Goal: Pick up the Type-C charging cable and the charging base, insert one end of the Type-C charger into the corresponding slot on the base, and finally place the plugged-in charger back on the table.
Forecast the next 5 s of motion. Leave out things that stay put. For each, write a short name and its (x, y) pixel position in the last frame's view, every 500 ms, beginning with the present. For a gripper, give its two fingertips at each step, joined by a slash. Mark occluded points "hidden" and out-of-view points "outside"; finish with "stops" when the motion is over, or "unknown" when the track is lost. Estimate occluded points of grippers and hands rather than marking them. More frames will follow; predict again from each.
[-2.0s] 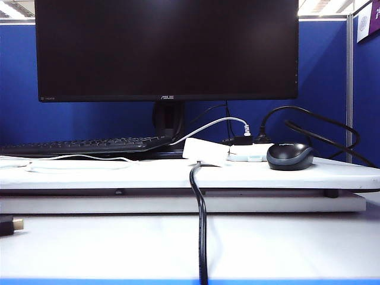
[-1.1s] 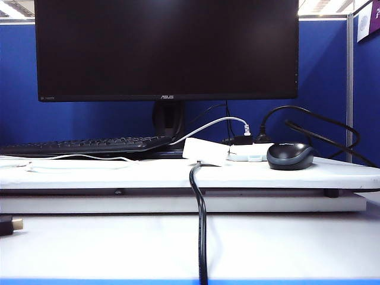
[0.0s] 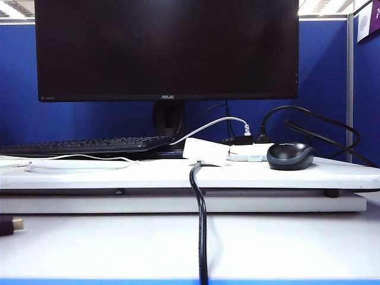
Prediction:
white Type-C cable: (64, 164) (64, 164) (64, 164) (64, 164) (64, 164) (64, 164) (64, 164) (64, 164) (65, 162) (65, 151) (61, 122)
robot's left gripper: outside (3, 83)/(8, 83) (7, 128)/(40, 129) (14, 155)/(57, 150) (8, 151)/(50, 150) (10, 162)/(49, 163) (8, 171)/(47, 172) (18, 170)/(42, 171) (25, 171)/(27, 171) (89, 123)/(91, 122) outside

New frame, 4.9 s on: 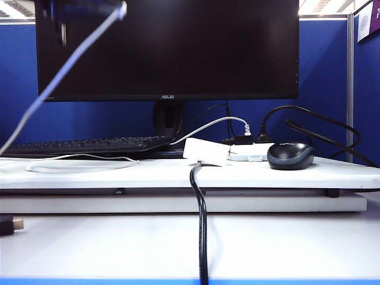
white Type-C cable: (62, 122) (58, 123) (57, 123) (59, 123) (68, 123) (81, 123) (86, 123) (80, 122) (76, 122) stops
robot's left gripper: (123, 15)/(124, 12) outside outside outside outside outside outside outside outside outside outside
robot's right gripper: outside outside/(229, 0) (220, 40)/(221, 41) outside outside outside outside outside outside outside outside

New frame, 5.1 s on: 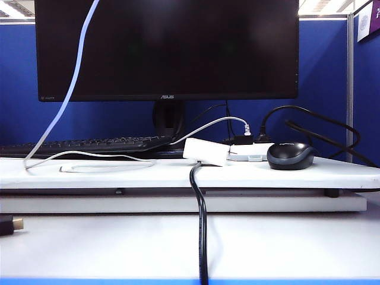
white Type-C cable: (76, 122) (79, 122) (81, 122) (83, 123) (85, 124) (83, 124) (79, 124) (65, 124) (50, 129) stops
white charging base: (206, 152) (206, 152) (206, 152) (206, 152) (206, 152) (205, 144) (208, 58) hidden hidden hidden hidden
robot's right gripper: outside outside outside (196, 6)/(217, 37) (202, 96)/(221, 104) (198, 163)/(208, 161) (200, 68)/(211, 68) outside outside outside outside

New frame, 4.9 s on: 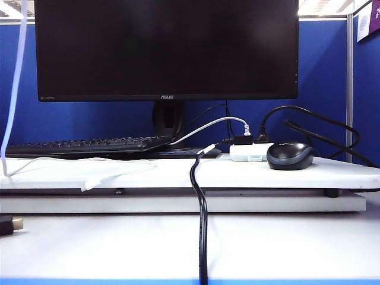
white Type-C cable: (48, 129) (50, 130) (52, 131) (53, 131) (53, 131) (53, 132) (60, 133) (66, 134) (63, 134) (62, 134) (78, 139)

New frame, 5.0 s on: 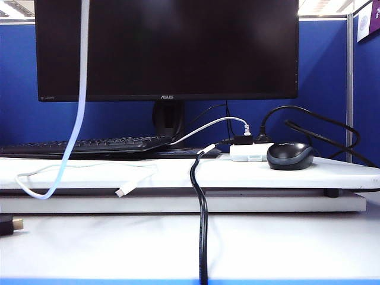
white Type-C cable: (79, 140) (64, 140) (62, 140) (55, 140) (59, 141) (64, 142) (62, 142) (68, 144) (66, 138) (50, 136) (71, 122)

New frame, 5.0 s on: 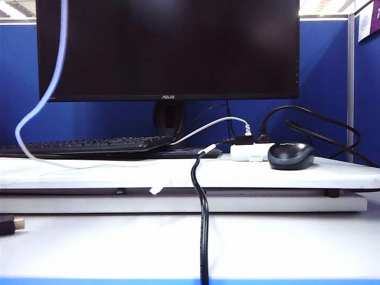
white Type-C cable: (72, 122) (87, 136) (89, 167) (85, 181) stops
white charging base: hidden hidden (176, 147) (170, 157) stops
robot's right gripper: outside outside (163, 115)/(180, 109) (144, 99)/(171, 94) outside outside outside outside outside stops

